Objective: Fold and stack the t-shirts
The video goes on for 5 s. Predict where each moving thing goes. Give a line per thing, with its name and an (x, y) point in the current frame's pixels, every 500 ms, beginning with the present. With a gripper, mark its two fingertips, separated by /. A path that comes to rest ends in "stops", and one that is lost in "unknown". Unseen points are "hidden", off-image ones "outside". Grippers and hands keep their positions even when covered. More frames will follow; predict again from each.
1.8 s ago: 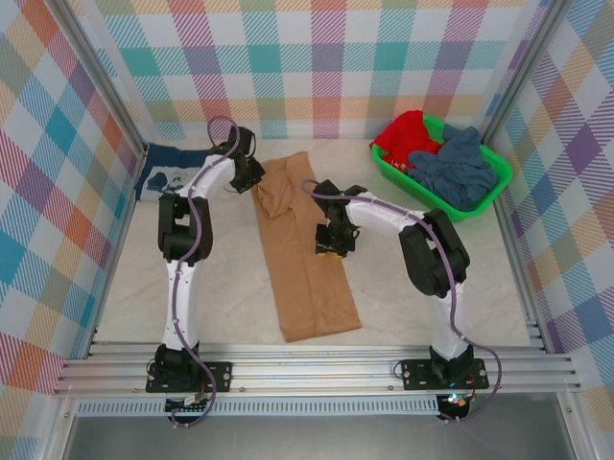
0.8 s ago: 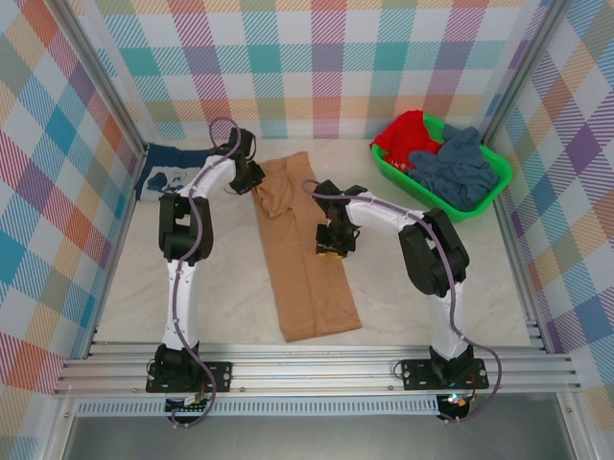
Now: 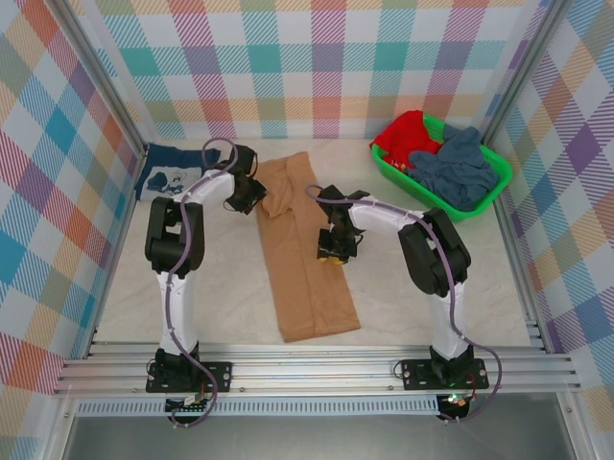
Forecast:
brown t-shirt: (303, 247) (301, 237) (301, 230) (302, 228) (302, 228) (302, 228) (302, 228) (301, 228) (302, 233) (302, 232) (300, 214)
robot's left gripper: (252, 207)/(259, 200) (263, 186)/(269, 180) (258, 175)/(267, 165) (255, 231)/(270, 217) (263, 317)/(278, 304) (271, 306)/(284, 294) (274, 309)/(284, 301) (269, 316)/(279, 307) (280, 307)/(280, 307) (271, 302)/(272, 302) (265, 252)/(266, 252)
robot's right gripper: (324, 261)/(333, 263) (321, 254)/(330, 257) (320, 237)/(331, 242) (339, 255)/(355, 262) (344, 300)/(357, 307) (345, 300)/(353, 305) (346, 303)/(346, 303) (344, 302)/(344, 302) (347, 303)/(347, 303) (342, 299)/(342, 299) (335, 246)/(335, 246)

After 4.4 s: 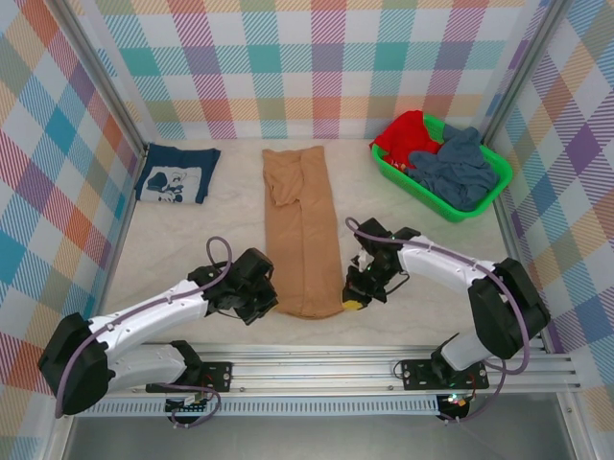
brown t-shirt: (302, 235) (300, 216) (299, 204) (299, 201) (299, 201) (299, 201) (299, 201) (302, 199) (311, 201) (322, 235) (330, 255)
robot's left gripper: (273, 306)/(273, 305) (265, 261)/(265, 261) (266, 209)/(266, 209) (260, 205)/(271, 192) (268, 214)/(268, 214) (276, 187)/(276, 187) (261, 239)/(270, 229) (268, 254)/(273, 250) (276, 247)/(276, 247) (281, 298)/(281, 298) (292, 275)/(292, 275)
robot's right gripper: (345, 306)/(345, 306) (336, 253)/(336, 253) (327, 201)/(327, 201) (326, 196)/(339, 204) (331, 210)/(332, 211) (320, 198)/(324, 201) (333, 228)/(345, 236) (331, 245)/(338, 249) (334, 249)/(334, 249) (351, 313)/(351, 313) (358, 292)/(358, 292)

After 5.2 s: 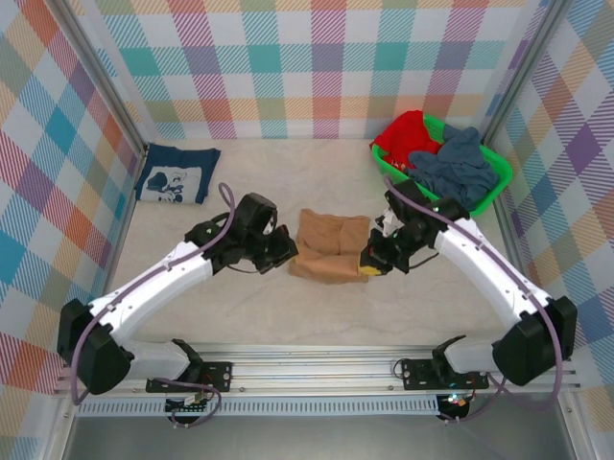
brown t-shirt: (331, 247) (330, 241) (335, 225) (346, 216) (347, 212) (347, 212) (334, 229) (329, 287) stops
robot's left gripper: (295, 253)/(295, 253) (306, 212)/(306, 212) (314, 192)/(314, 192) (330, 181)/(332, 179) (318, 182)/(331, 172) (307, 203)/(318, 196) (301, 236)/(301, 236) (275, 275)/(288, 270) (279, 259)/(292, 253) (297, 237)/(305, 234) (323, 243)/(327, 243)
robot's right gripper: (361, 269)/(361, 269) (365, 237)/(365, 237) (371, 223)/(371, 223) (385, 214)/(385, 214) (385, 202)/(398, 214) (363, 226)/(375, 234) (356, 246)/(363, 249) (354, 275)/(368, 279) (354, 258)/(367, 264) (348, 262)/(362, 275) (342, 258)/(352, 272)

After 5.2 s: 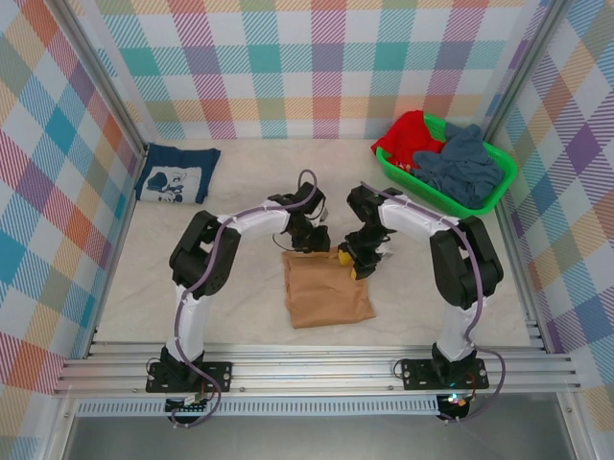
brown t-shirt: (329, 287) (329, 287) (330, 285) (331, 281) (332, 278) (333, 275) (335, 273) (336, 272) (336, 271) (335, 271) (331, 270)
robot's left gripper: (322, 251)/(326, 251) (323, 254)/(327, 254) (324, 254)/(326, 254) (325, 253)/(327, 253) (326, 252)/(328, 252) (326, 249)/(328, 249) (324, 248)/(327, 248) (297, 233)/(310, 231) (295, 262)/(306, 261) (292, 261)/(293, 261) (283, 249)/(286, 249)
robot's right gripper: (345, 264)/(353, 277) (345, 257)/(355, 275) (350, 266)/(353, 273) (351, 258)/(351, 258) (347, 245)/(347, 245) (345, 241)/(345, 241) (341, 233)/(341, 233) (335, 235)/(344, 247) (348, 226)/(360, 238) (356, 251)/(360, 255) (361, 247)/(368, 254)

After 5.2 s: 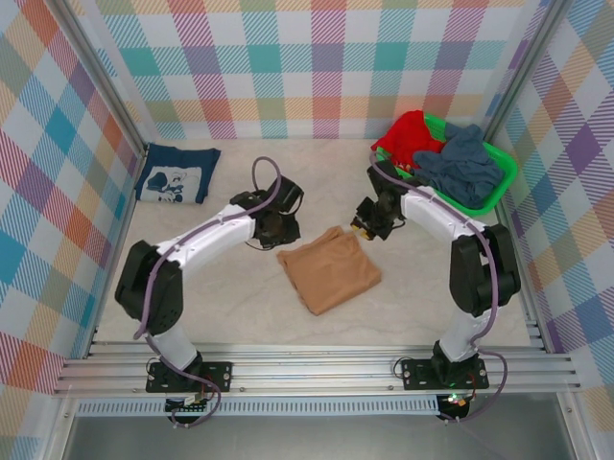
brown t-shirt: (330, 270) (330, 270) (320, 268) (320, 267) (320, 266) (321, 266) (322, 265) (324, 264) (325, 258) (297, 233) (266, 199)
robot's left gripper: (285, 239)/(288, 238) (308, 265)/(309, 265) (293, 264)/(302, 261) (286, 247)/(294, 243) (287, 256)/(292, 254) (276, 247)/(291, 242) (280, 281)/(293, 275) (284, 280)/(293, 276) (301, 263)/(301, 263) (270, 225)/(270, 225) (243, 175)/(244, 176)
robot's right gripper: (355, 230)/(360, 234) (341, 236)/(343, 238) (350, 236)/(353, 239) (335, 237)/(338, 239) (345, 248)/(347, 249) (346, 249)/(349, 252) (346, 248)/(349, 251) (346, 249)/(349, 251) (346, 248)/(349, 252) (350, 223)/(363, 235) (359, 231)/(373, 242)

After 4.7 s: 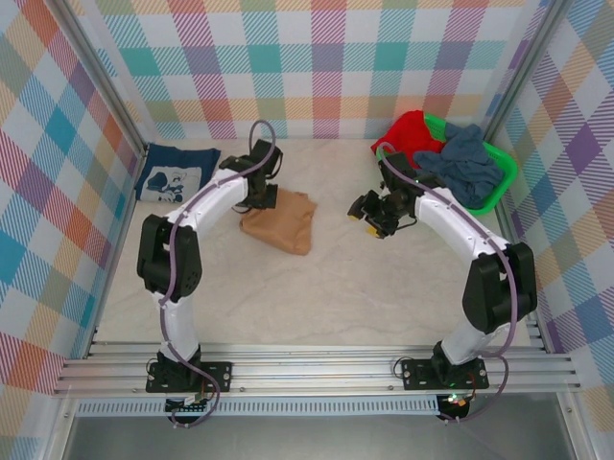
brown t-shirt: (280, 219) (251, 188) (219, 170) (198, 161) (188, 163) (179, 166) stops
robot's left gripper: (259, 203)/(259, 203) (229, 157)/(230, 157) (196, 144)/(196, 144) (182, 132)/(182, 132) (158, 148)/(158, 148) (134, 158)/(154, 163) (122, 161)/(147, 141) (179, 219)/(184, 193) (179, 243)/(204, 216) (164, 267)/(199, 257) (182, 235)/(214, 227)
robot's right gripper: (353, 218)/(367, 229) (360, 235)/(374, 247) (371, 246)/(382, 259) (373, 262)/(384, 275) (372, 256)/(383, 269) (373, 254)/(385, 268) (369, 249)/(382, 262) (366, 246)/(380, 260) (407, 228)/(440, 244) (421, 254)/(456, 259) (417, 219)/(448, 225)

